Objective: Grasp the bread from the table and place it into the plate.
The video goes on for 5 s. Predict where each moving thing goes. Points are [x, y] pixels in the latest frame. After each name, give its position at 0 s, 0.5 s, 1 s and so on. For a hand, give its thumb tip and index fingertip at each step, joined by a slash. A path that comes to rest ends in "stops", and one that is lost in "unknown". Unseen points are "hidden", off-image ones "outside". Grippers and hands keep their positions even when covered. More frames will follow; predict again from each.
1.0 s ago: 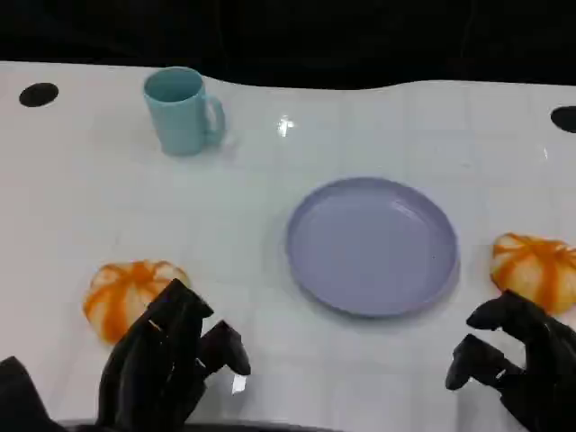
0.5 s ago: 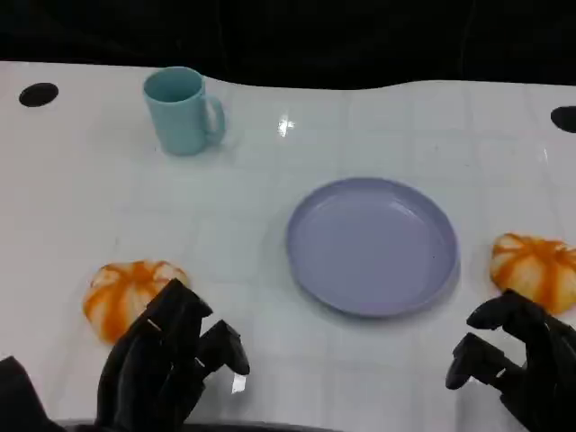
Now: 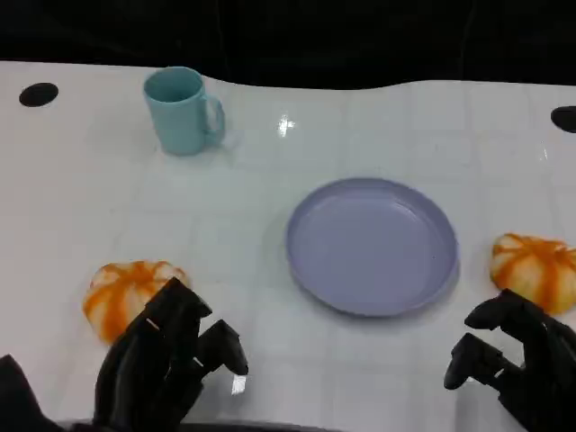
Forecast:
orange-striped bread roll: [137, 301] [137, 301] [137, 301] [137, 301] [137, 301] [137, 301] [137, 301] [141, 294] [147, 285] [169, 265] [215, 230]
left robot hand: [244, 372]/[209, 311] [213, 353]/[204, 278] [183, 335]/[200, 244] [148, 351]/[181, 240] [135, 350]/[180, 239] [129, 348]/[176, 256] [138, 337]/[174, 257] [152, 313]/[173, 254] [163, 300]/[173, 253] [188, 284]/[194, 237] [236, 252]/[241, 202]

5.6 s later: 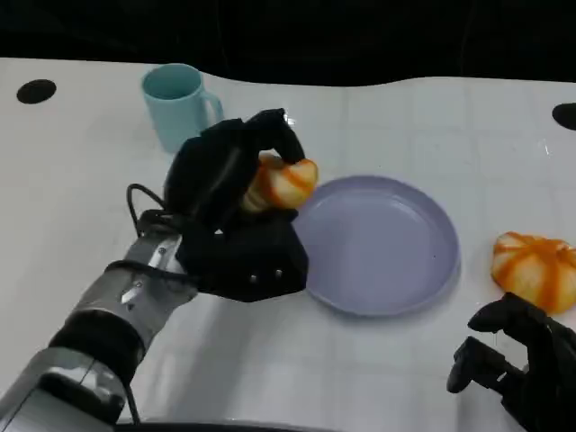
orange-striped bread roll: [269, 186] [327, 191] [340, 209] [354, 227] [360, 240] [359, 242] [357, 245] stops
left robot hand: [293, 214]/[298, 160] [345, 222]/[357, 169] [351, 242]/[374, 174] [358, 262]/[390, 179] [355, 276]/[393, 180] [342, 273]/[360, 190] [328, 270]/[327, 200] [291, 295]/[269, 233] [247, 350]/[211, 287] [245, 378]/[211, 311] [244, 390]/[212, 322]

